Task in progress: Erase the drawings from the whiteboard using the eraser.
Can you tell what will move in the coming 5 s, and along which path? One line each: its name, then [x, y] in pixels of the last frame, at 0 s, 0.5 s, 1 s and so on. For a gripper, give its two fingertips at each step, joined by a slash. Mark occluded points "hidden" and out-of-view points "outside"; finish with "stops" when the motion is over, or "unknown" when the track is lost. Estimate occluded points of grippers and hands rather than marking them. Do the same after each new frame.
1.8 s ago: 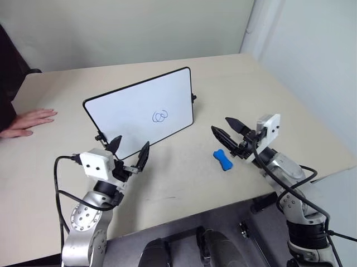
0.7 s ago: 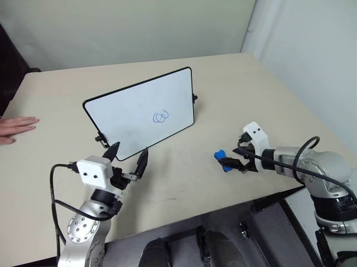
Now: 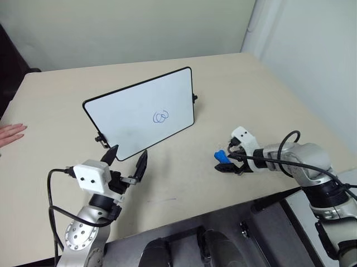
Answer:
blue bone-shaped eraser: [223, 161] [221, 161] [208, 143] [187, 115] [168, 117] [152, 119] [155, 118] [149, 123] [144, 128] [150, 122] [155, 120]
right gripper: [214, 167]/[227, 156] [215, 164]/[224, 158] [205, 144]/[210, 140] [184, 117]/[189, 113] [165, 119]/[170, 115] [149, 121]/[155, 117] [152, 121]/[157, 117] [147, 125]/[153, 121] [142, 130]/[148, 125] [148, 124]/[153, 120] [152, 122]/[157, 117]

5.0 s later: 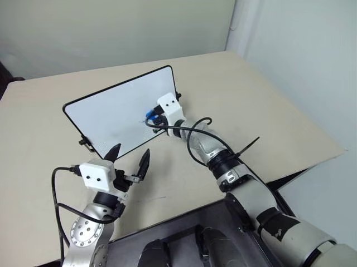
blue bone-shaped eraser: [155, 120] [145, 125] [146, 128] [148, 129] [154, 123] [149, 123] [144, 124] [150, 120] [151, 121] [144, 127] [152, 123]
left gripper: [120, 144]/[149, 149] [120, 145]/[149, 150] [122, 143]/[150, 148] [124, 141]/[152, 147] [124, 140]/[153, 146] [124, 142]/[153, 147] [124, 142]/[153, 148] [125, 141]/[153, 146] [127, 140]/[155, 146] stops
right gripper: [152, 122]/[157, 117] [143, 127]/[148, 122] [144, 130]/[149, 125] [146, 131]/[151, 126] [152, 125]/[157, 121] [146, 124]/[152, 120] [142, 125]/[147, 121] [148, 122]/[153, 118] [149, 122]/[154, 118] [142, 128]/[147, 124] [149, 125]/[154, 120]

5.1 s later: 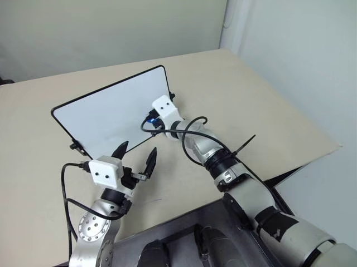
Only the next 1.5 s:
blue bone-shaped eraser: [154, 122] [184, 115] [208, 133] [214, 149]
right gripper: [152, 123]/[157, 119] [181, 117]/[187, 113] [204, 134]/[209, 131] [209, 149]/[214, 146]

